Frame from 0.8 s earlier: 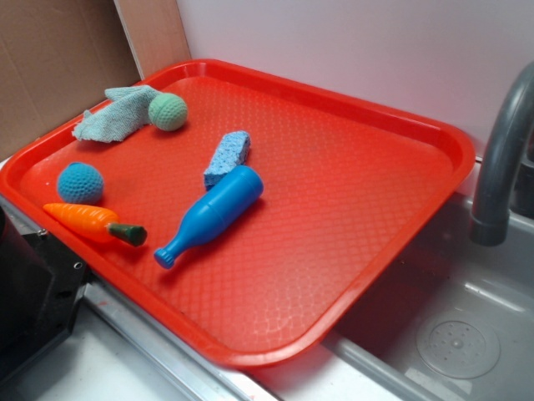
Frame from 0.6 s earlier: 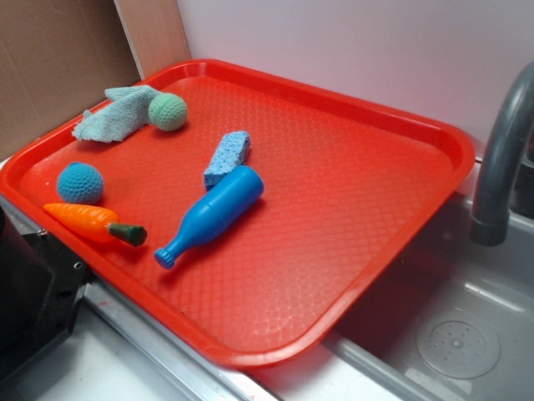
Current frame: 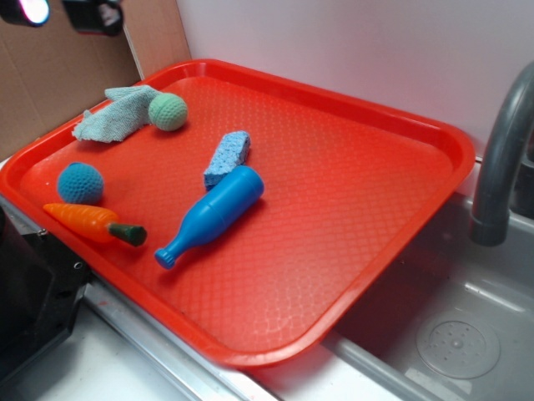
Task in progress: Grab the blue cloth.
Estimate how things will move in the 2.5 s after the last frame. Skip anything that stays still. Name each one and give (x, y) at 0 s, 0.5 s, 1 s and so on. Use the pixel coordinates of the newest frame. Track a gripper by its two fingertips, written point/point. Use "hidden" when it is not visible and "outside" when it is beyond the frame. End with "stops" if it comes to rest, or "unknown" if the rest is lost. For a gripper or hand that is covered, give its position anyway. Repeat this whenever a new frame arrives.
light blue cloth: (117, 114) (117, 114) (116, 113) (117, 117) (112, 93) (107, 67)
green crocheted ball: (168, 112) (168, 112) (168, 112) (167, 113) (170, 124) (173, 136)
robot's right gripper: (51, 43)/(110, 51) (70, 68)/(133, 55) (101, 109)/(155, 95) (120, 121)/(164, 113) (128, 129)/(147, 127) (103, 56)/(121, 56)

